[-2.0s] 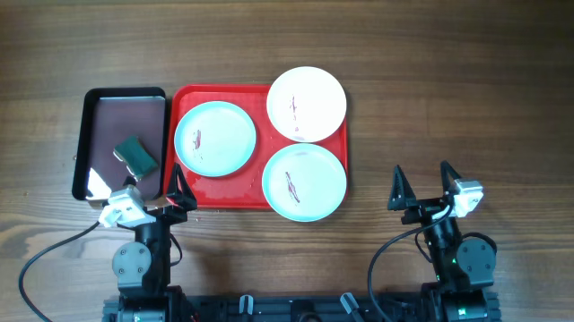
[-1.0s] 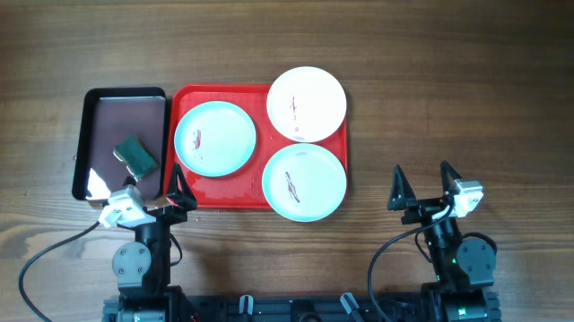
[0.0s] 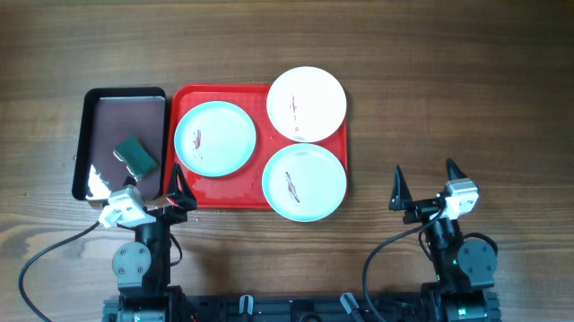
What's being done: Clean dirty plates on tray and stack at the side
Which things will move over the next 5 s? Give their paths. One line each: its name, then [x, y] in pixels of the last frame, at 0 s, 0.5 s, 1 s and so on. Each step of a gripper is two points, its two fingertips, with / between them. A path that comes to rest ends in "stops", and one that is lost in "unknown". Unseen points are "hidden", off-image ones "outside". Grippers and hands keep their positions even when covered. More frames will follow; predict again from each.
robot's left gripper: [133, 177]/[174, 165] [147, 172]/[189, 167] [135, 164]/[181, 155] [141, 146]/[186, 127] [161, 141]/[202, 121] [102, 152]/[141, 120] [97, 153]/[136, 121] [102, 155]/[141, 125] [93, 156]/[128, 125] [121, 160]/[142, 140] [136, 161]/[143, 156]
robot's right gripper: [397, 166]/[445, 159] [395, 170]/[446, 156] [408, 142]/[464, 126] [387, 95]/[436, 91] [337, 102]/[377, 106] [267, 106]/[297, 106] [246, 123]/[267, 121] [249, 131]/[263, 130] [258, 134]/[258, 134] stops

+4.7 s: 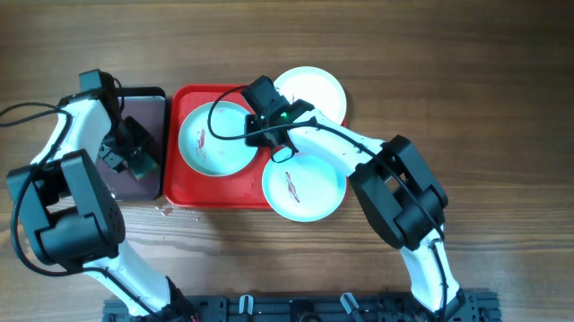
green sponge: [136, 158] [139, 161] [149, 150] [177, 137] [204, 145] [220, 148] [237, 139] [242, 124] [222, 134] [217, 154] [214, 146]
pale green plate: [219, 139] [219, 139] [219, 139] [223, 139] [227, 139] [227, 139] [226, 138] [222, 137] [217, 146] [221, 155] [216, 144]
robot's left gripper: [128, 166]/[147, 150] [139, 159]/[139, 159] [132, 136]/[132, 136] [188, 131]/[188, 131] [202, 140]/[202, 140] [228, 148]/[228, 148] [231, 131]/[231, 131] [247, 122]/[247, 122] [212, 133]/[212, 133] [217, 157]/[217, 157] [210, 134]/[210, 134]

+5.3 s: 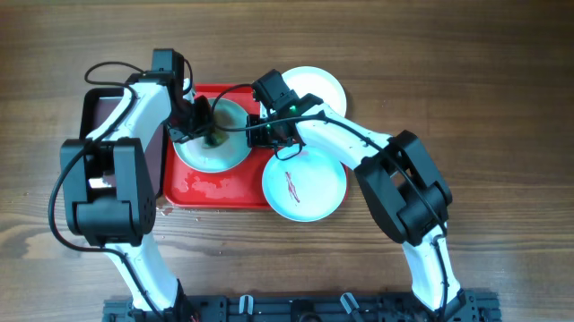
green sponge: [213, 137] [184, 110] [170, 108] stops
pale green plate: [213, 135] [212, 143] [224, 144] [237, 124] [252, 100] [259, 87] [243, 119] [290, 107] [377, 103] [415, 128] [409, 133]
robot's left gripper: [209, 131]/[209, 131] [177, 102]/[177, 102] [164, 101]/[165, 101] stops
robot's right gripper: [252, 141]/[253, 141] [252, 142]/[253, 142] [264, 136]/[264, 136] [275, 109]/[276, 109] [278, 95]/[278, 95] [275, 85]/[276, 85] [259, 104]/[259, 104] [308, 99]/[309, 99] [444, 99]/[444, 99] [447, 149]/[449, 150] [424, 104]/[445, 113]

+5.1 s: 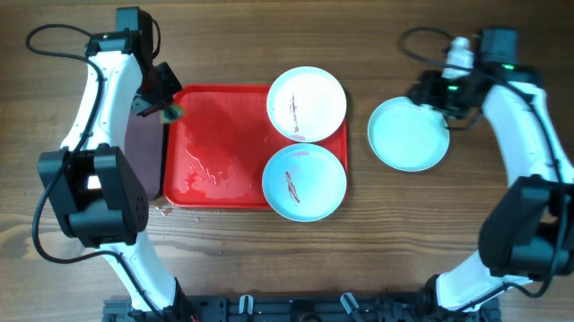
green sponge: [170, 111] [170, 111] [170, 111] [170, 111] [170, 111] [170, 111] [170, 111] [174, 116] [181, 125] [190, 139] [200, 150]
light blue plate: [304, 182] [304, 182] [304, 182] [304, 182] [304, 182] [292, 180] [256, 175] [237, 166] [233, 155] [228, 157] [228, 160]
robot's left gripper: [166, 104]/[166, 104] [166, 104]/[166, 104] [166, 104]/[166, 104] [166, 103]/[166, 103] [166, 104]/[166, 104] [166, 104]/[166, 104] [166, 104]/[166, 104] [166, 104]/[166, 104] [177, 117]/[177, 117] [191, 137]/[191, 137] [197, 146]/[198, 146]
robot's right gripper: [408, 95]/[431, 103] [338, 108]/[352, 109] [336, 126]/[348, 127] [334, 125]/[345, 128] [334, 152]/[345, 152] [332, 165]/[342, 163] [310, 171]/[310, 171] [273, 151]/[274, 151] [268, 161]/[277, 162] [266, 158]/[267, 158] [266, 156]/[266, 156]

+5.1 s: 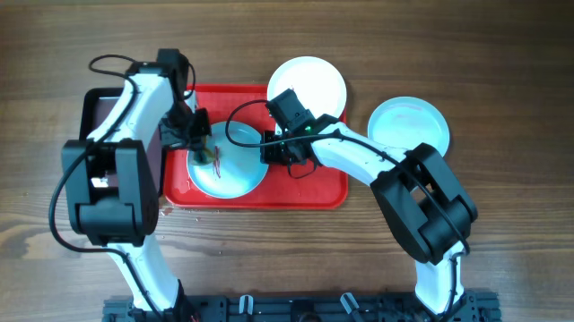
green sponge: [203, 153] [225, 172] [236, 177] [233, 161] [234, 148] [252, 148] [221, 148] [187, 182] [204, 161] [221, 139] [211, 113]
light blue plate: [228, 160] [230, 163] [230, 161] [227, 151] [225, 145] [224, 152] [208, 165] [208, 165] [210, 161] stops
robot's left gripper: [201, 149]/[202, 149] [214, 170]/[214, 170] [243, 177]/[243, 177] [234, 135]/[234, 135] [233, 147]/[233, 147] [254, 147]/[254, 147] [210, 148]/[210, 148] [184, 183]/[184, 183] [233, 158]/[233, 158] [234, 132]/[234, 132] [200, 101]/[200, 100]
robot's right gripper: [266, 156]/[266, 156] [267, 155]/[267, 155] [270, 152]/[270, 152] [271, 146]/[272, 146] [263, 154]/[263, 154] [263, 153]/[263, 153] [251, 159]/[251, 159] [250, 161]/[250, 161] [257, 157]/[257, 157] stops

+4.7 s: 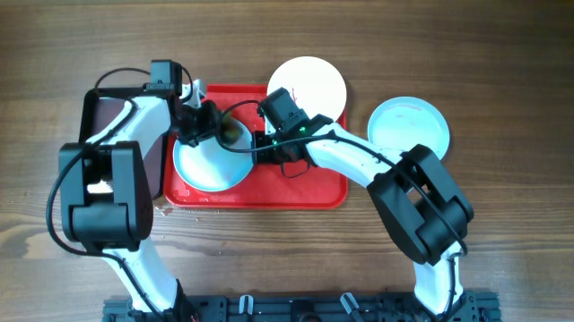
green sponge: [228, 131] [200, 101] [190, 102] [190, 108] [190, 109] stops
light blue plate: [213, 154] [213, 163] [216, 164] [234, 157] [255, 129] [260, 120] [261, 114] [262, 108] [252, 149] [321, 118] [404, 109]
robot's left gripper: [221, 128]/[221, 128] [191, 87]/[191, 87] [185, 93]/[185, 93] [185, 100]/[185, 100] [185, 101]/[185, 101] [187, 104]/[187, 104] stops
robot's right gripper: [255, 156]/[255, 156] [251, 159]/[258, 159] [250, 160]/[251, 160] [277, 151]/[277, 151] [298, 118]/[298, 118] [286, 114]/[286, 113] [283, 105]/[283, 105] [282, 106]/[282, 106] [270, 138]/[270, 138] [374, 104]/[374, 104] [455, 131]/[455, 131]

